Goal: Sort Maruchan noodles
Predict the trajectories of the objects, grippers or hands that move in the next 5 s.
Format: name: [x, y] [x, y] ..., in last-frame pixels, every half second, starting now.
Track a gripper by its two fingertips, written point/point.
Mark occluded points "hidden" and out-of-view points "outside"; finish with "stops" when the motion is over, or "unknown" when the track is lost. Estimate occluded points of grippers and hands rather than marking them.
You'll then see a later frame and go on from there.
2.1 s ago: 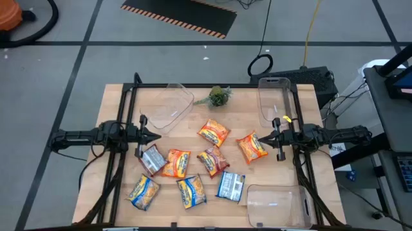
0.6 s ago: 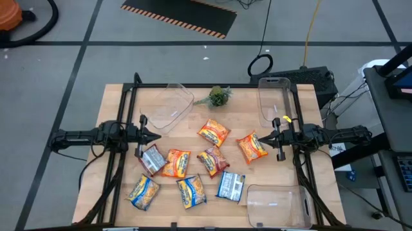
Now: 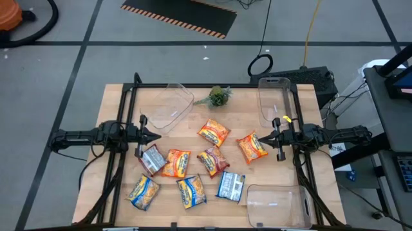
robot's left gripper: [161, 137]/[161, 137] [161, 137]/[161, 137] [161, 137]/[161, 137] [161, 137]/[161, 137] [161, 137]/[161, 137] [161, 137]/[161, 137] [161, 135]/[161, 135] [156, 125]/[156, 125] [158, 118]/[158, 118] [172, 132]/[172, 132] [179, 140]/[179, 140]
robot's right gripper: [258, 142]/[258, 142] [258, 142]/[258, 142] [258, 142]/[258, 142] [260, 134]/[260, 134] [263, 125]/[263, 125] [254, 123]/[254, 123] [259, 136]/[260, 135] [266, 154]/[268, 149] [266, 161]/[269, 154] [268, 158]/[270, 151] [264, 159]/[267, 152]

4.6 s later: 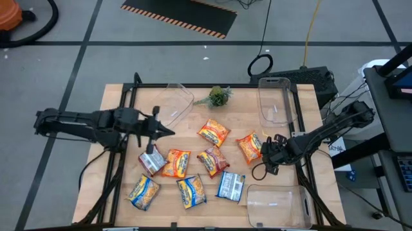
orange noodle packet: [252, 147] [251, 147] [250, 146] [244, 143] [239, 133] [241, 120] [239, 114] [238, 107] [229, 111] [220, 115] [218, 119]
robot's left gripper: [176, 134]/[175, 134] [180, 140]/[180, 140] [182, 139]/[182, 139] [185, 126]/[185, 126] [185, 126]/[185, 127] [186, 127]/[186, 128] [191, 131]/[191, 131] [190, 137]/[190, 137] [198, 131]/[198, 138] [205, 122]/[208, 131] [203, 117]/[206, 127]
robot's right gripper: [267, 158]/[270, 151] [264, 158]/[266, 151] [264, 152]/[264, 151] [256, 150]/[256, 150] [248, 129]/[248, 129] [255, 111]/[255, 111] [252, 106]/[252, 106] [247, 101]/[247, 101] [228, 109]/[228, 109] [227, 111]/[227, 111] [227, 112]/[227, 112]

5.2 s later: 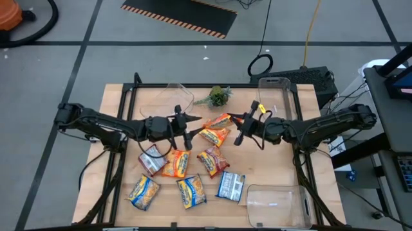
orange noodle packet: [219, 121] [219, 121] [219, 122] [218, 121] [203, 110] [179, 94] [179, 95] [180, 96] [180, 96] [180, 96] [178, 99]
robot's left gripper: [202, 118]/[205, 128] [205, 118]/[207, 128] [207, 125]/[207, 128] [207, 128]/[207, 128] [188, 107]/[189, 107] [168, 88]/[168, 88] [171, 87]/[171, 87] [172, 87]/[172, 87] [172, 86]/[172, 86] [171, 85]/[171, 86] [170, 86]/[172, 91]
robot's right gripper: [227, 114]/[227, 114] [226, 114]/[226, 114] [226, 115]/[226, 115] [226, 116]/[227, 113] [243, 110]/[248, 103] [245, 113]/[249, 106] stops

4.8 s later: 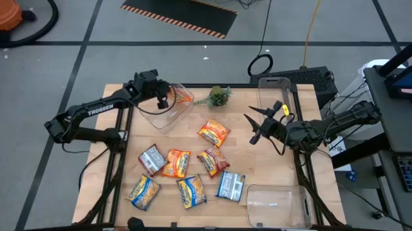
orange noodle packet: [180, 96] [175, 105] [172, 110] stops
dark red noodle packet: [213, 160] [213, 160] [213, 160] [213, 160] [213, 160] [213, 160] [213, 160] [212, 160] [216, 153] [227, 133] [240, 112]
robot's left gripper: [169, 84]/[170, 88] [174, 94]/[175, 98] [181, 101]/[182, 106] [183, 104]/[185, 109] [188, 116]/[188, 121] [187, 137]/[187, 142] [186, 147]/[185, 152] [186, 147]/[185, 153] [187, 142]/[186, 148] [189, 131]/[188, 136] [189, 130]/[188, 136]
robot's right gripper: [244, 114]/[249, 107] [243, 116]/[248, 109] [228, 123]/[232, 116] [222, 136]/[224, 130] [220, 161]/[221, 154] [222, 166]/[224, 157] [223, 168]/[227, 159] [224, 163]/[225, 159] [224, 149]/[224, 149] [233, 127]/[233, 127] [249, 102]/[249, 102]

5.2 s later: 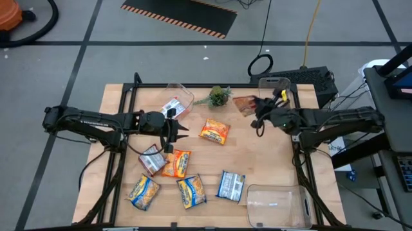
dark red noodle packet: [245, 105] [254, 96] [263, 86] [272, 89] [273, 98] [275, 104] [275, 109] stops
robot's left gripper: [189, 130]/[188, 136] [189, 127]/[188, 133] [189, 127]/[188, 133] [189, 127]/[188, 133] [191, 125]/[191, 130] [192, 124]/[192, 129] [192, 121]/[192, 127] [191, 120]/[191, 125] [178, 118]/[179, 123] [154, 145]/[155, 149] [136, 162]/[139, 166]
robot's right gripper: [254, 96]/[254, 96] [266, 81]/[266, 81] [272, 79]/[272, 79] [280, 83]/[280, 83] [274, 95]/[274, 95] [276, 100]/[276, 100] [273, 100]/[275, 97] [246, 96]/[248, 93] [232, 110]/[233, 107] [231, 114]/[232, 111] [230, 124]/[230, 121]

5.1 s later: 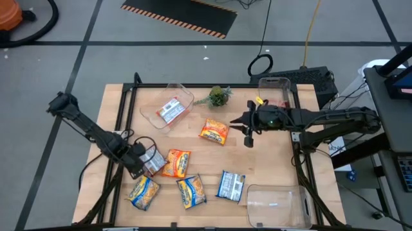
dark red packet with white label: [153, 160] [153, 160] [153, 160] [155, 159] [157, 158] [164, 158] [167, 156] [172, 151] [179, 146] [186, 141] [188, 140]
orange noodle packet: [176, 163] [176, 163] [176, 163] [176, 163] [178, 163] [188, 164] [192, 164] stops
robot's left gripper: [134, 163]/[137, 168] [135, 159]/[139, 168] [136, 156]/[138, 166] [137, 153]/[139, 163] [142, 154]/[143, 158] [152, 155]/[152, 155] [158, 148]/[158, 148] [166, 137]/[166, 137] [175, 131]/[175, 131] [182, 130]/[182, 130] [186, 129]/[186, 129]
robot's right gripper: [230, 126]/[230, 123] [233, 140]/[233, 136] [236, 142]/[235, 139] [236, 143]/[236, 139] [236, 143]/[236, 139] [235, 142]/[235, 139] [228, 144]/[228, 141] [215, 146]/[216, 140] [202, 142]/[204, 134] [195, 146]/[198, 134] [194, 149]/[195, 137]

